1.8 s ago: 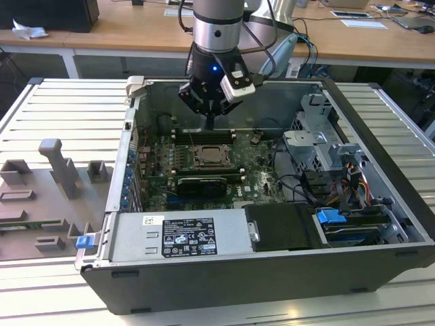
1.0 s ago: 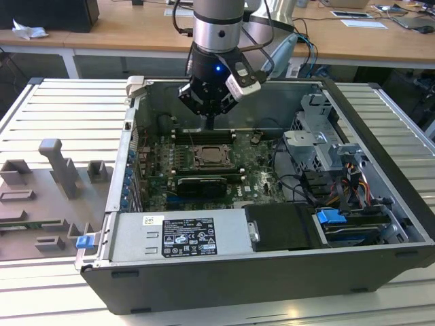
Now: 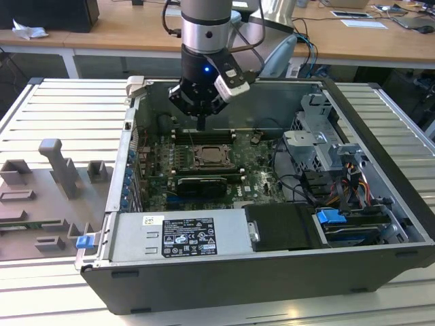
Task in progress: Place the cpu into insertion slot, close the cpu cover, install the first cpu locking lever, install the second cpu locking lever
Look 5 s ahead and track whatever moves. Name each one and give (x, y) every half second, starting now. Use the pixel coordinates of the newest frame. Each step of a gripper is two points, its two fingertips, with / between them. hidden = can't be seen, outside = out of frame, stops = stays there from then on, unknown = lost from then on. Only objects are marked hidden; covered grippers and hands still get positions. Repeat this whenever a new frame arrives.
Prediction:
first metal CPU locking lever: (191, 138) (191, 138) (191, 138) (191, 138) (191, 138) (191, 138) (191, 138) (192, 137) (195, 137) (198, 138) (202, 138)
gripper: (200, 131)/(200, 131) (190, 132)/(190, 132) (185, 134)/(184, 134) (182, 134)/(182, 134) (182, 132)/(182, 132) (183, 131)/(183, 131) (185, 131)/(184, 131) (186, 132)/(185, 132) (188, 132)/(188, 132) (191, 132)/(191, 132) (197, 132)/(196, 132)

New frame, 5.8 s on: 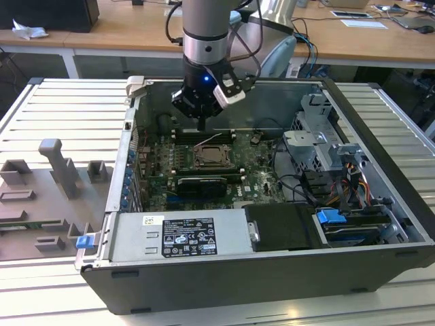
gripper: (202, 131)/(201, 131) (204, 134)/(204, 134) (205, 137)/(204, 137) (207, 138)/(206, 138) (207, 139)/(207, 139) (208, 139)/(208, 139) (209, 139)/(209, 139) (213, 140)/(213, 140) (215, 141)/(214, 141) stops

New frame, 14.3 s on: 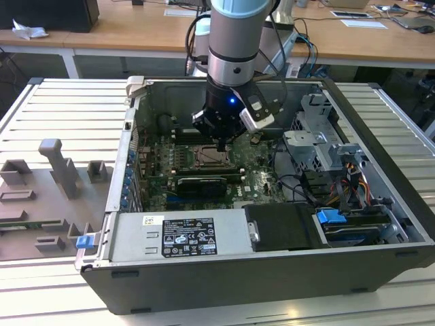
gripper: (221, 151)/(221, 152) (221, 154)/(221, 154) (222, 157)/(221, 157) (219, 159)/(219, 159) (209, 161)/(209, 161) (206, 164)/(206, 164) (204, 164)/(204, 164) (201, 164)/(201, 164) stops

